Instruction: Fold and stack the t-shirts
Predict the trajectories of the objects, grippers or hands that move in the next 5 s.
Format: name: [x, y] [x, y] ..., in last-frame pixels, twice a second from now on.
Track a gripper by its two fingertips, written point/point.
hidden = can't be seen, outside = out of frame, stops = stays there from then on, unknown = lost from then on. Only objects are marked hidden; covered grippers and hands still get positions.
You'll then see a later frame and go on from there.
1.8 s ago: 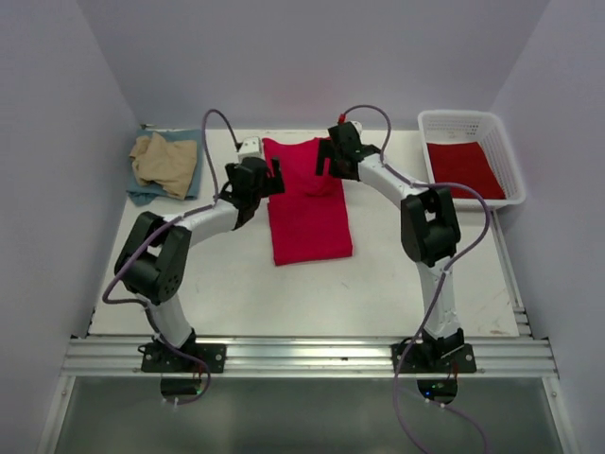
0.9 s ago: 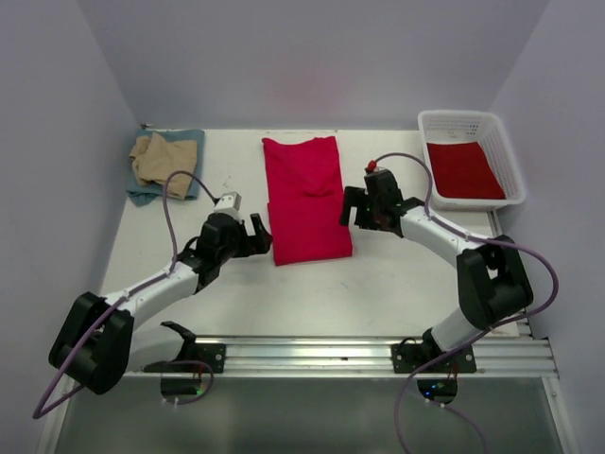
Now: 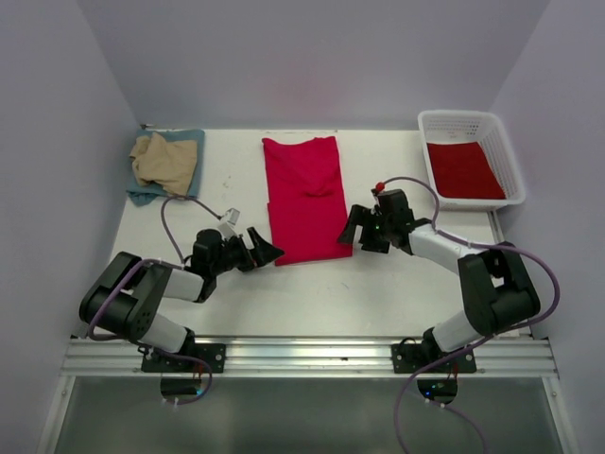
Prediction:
crimson t-shirt: [307, 201] [307, 201] [308, 205] [308, 210] [308, 212] [308, 213] [308, 215] [306, 231] stops
robot's left gripper: [266, 256]/[283, 252] [275, 256]/[290, 251] [279, 258]/[290, 253] [284, 268]/[284, 268] [279, 267]/[285, 264] [290, 269]/[296, 266] [291, 272]/[291, 272] [282, 291]/[286, 290] [267, 297]/[280, 293] [291, 312]/[302, 308] [290, 305]/[301, 300]
robot's right gripper: [338, 241]/[361, 247] [340, 245]/[358, 251] [344, 248]/[349, 250] [349, 255]/[350, 256] [347, 255]/[356, 259] [347, 257]/[353, 259] [351, 262]/[351, 262] [351, 270]/[353, 271] [352, 278]/[363, 282] [356, 284]/[364, 286] [355, 285]/[362, 288]

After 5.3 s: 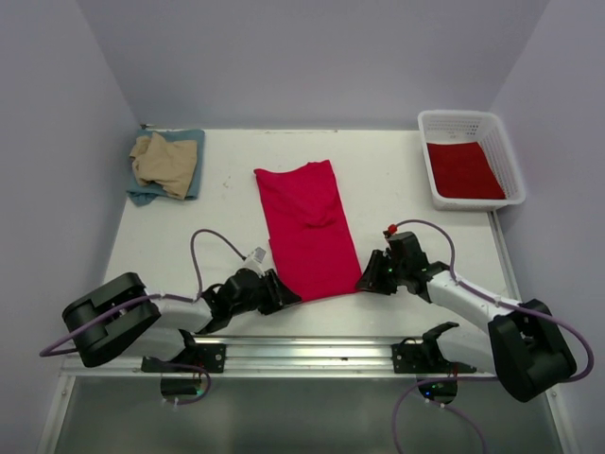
crimson t-shirt: [306, 233] [306, 232] [305, 244] [304, 242] [301, 231] [300, 213] [301, 190] stops
robot's left gripper: [293, 301]/[299, 298] [295, 298]/[295, 298] [283, 309]/[283, 309] [280, 294]/[280, 294] [263, 252]/[263, 252] [258, 217]/[258, 217] [273, 146]/[284, 145] [234, 141]/[259, 135] [268, 166]/[268, 166] [253, 173]/[266, 169] [271, 177]/[285, 176]
robot's right gripper: [356, 286]/[362, 287] [355, 283]/[355, 283] [356, 293]/[356, 293] [356, 283]/[356, 283] [341, 242]/[341, 242] [327, 201]/[327, 201] [315, 150]/[337, 152] [331, 159]/[360, 160] [323, 175]/[323, 175] [314, 188]/[314, 188] [314, 190]/[314, 190]

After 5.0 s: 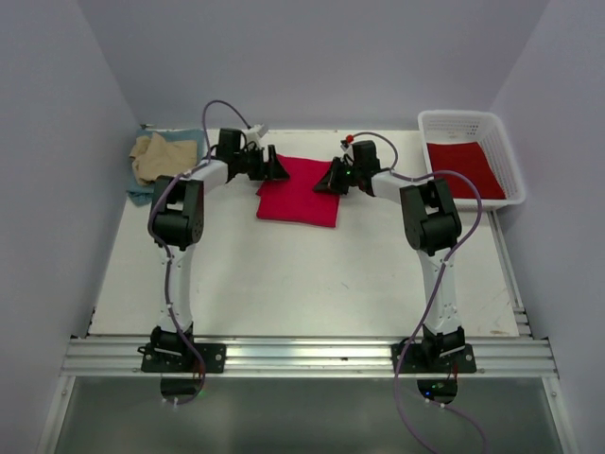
crimson t-shirt: [299, 191] [305, 195] [293, 191] [240, 166] [176, 138] [153, 134] [159, 164] stops
robot's left gripper: [275, 178]/[289, 178] [291, 190]/[295, 190] [288, 193]/[289, 193] [225, 139]/[226, 138] [149, 114]/[150, 113] [146, 130]/[147, 129] [157, 175]/[167, 153] [111, 128]/[126, 101] [152, 137]/[172, 118] [247, 188]/[272, 192] [261, 213]/[285, 221]
robot's right gripper: [314, 190]/[314, 190] [314, 191]/[314, 191] [310, 193]/[314, 197] [322, 169]/[331, 171] [318, 214]/[328, 216] [312, 224]/[323, 225] [308, 226]/[320, 227] [309, 227]/[321, 227] [311, 229]/[323, 229] [337, 218]/[361, 210] [357, 225]/[385, 220]

